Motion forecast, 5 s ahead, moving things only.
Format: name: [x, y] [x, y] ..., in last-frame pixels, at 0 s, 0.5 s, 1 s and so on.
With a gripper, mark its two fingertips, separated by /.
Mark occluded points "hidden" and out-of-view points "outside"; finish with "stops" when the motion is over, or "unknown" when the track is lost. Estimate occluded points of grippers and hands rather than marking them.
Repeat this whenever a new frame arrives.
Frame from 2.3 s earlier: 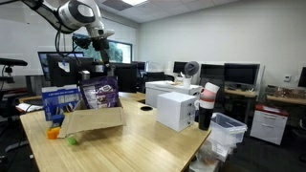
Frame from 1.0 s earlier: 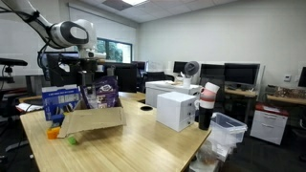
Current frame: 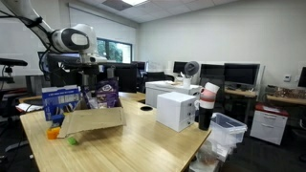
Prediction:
purple snack bag: [101, 97] [103, 99] [104, 99] [105, 98] [108, 90] [114, 78] [120, 74] [124, 79] [123, 89] [123, 101] [125, 105]
gripper: [94, 97]/[96, 94] [98, 101]/[99, 98] [100, 102]/[100, 100] [101, 99]/[101, 99] [105, 90]/[105, 90] [110, 77]/[110, 77] [116, 73]/[116, 73] [120, 77]/[120, 77] [122, 86]/[121, 86] [121, 98]/[120, 98] [122, 102]/[122, 101]

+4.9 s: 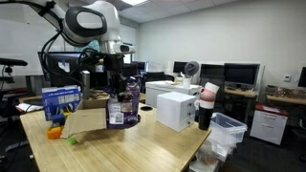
purple snack bag: [123, 104] [128, 108] [130, 112] [132, 117] stops
gripper: [121, 101]/[120, 101] [127, 106]/[126, 106] [128, 111]/[127, 110] [128, 115]/[126, 113] [132, 103]/[125, 99] [119, 83]/[114, 79] [106, 84]/[104, 80] [100, 92]/[99, 89] [99, 100]/[98, 97] [100, 100]/[99, 99] [101, 106]/[101, 106]

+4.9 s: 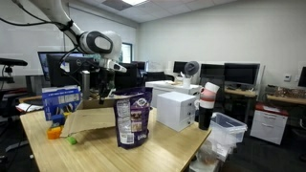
gripper: [101, 105]/[101, 105] [105, 109]/[105, 109] [106, 109]/[106, 109] [99, 107]/[99, 107] [95, 105]/[95, 105] [114, 107]/[114, 107] [123, 104]/[123, 104] [114, 95]/[114, 95] [103, 96]/[103, 96] [99, 104]/[99, 104] [106, 107]/[106, 107]

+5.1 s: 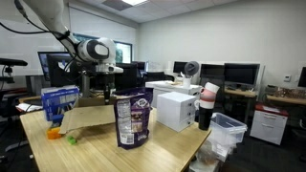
open cardboard box: [96, 113] [99, 113] [101, 113] [104, 113] stops
gripper: [107, 106]/[107, 106] [114, 105]/[114, 105] [119, 105]/[119, 105] [125, 101]/[125, 101] [129, 99]/[129, 98] [125, 97]/[125, 97] [117, 99]/[117, 99] [117, 93]/[115, 93] [112, 87]/[108, 86] [109, 84]/[104, 82] [108, 83]/[103, 81]

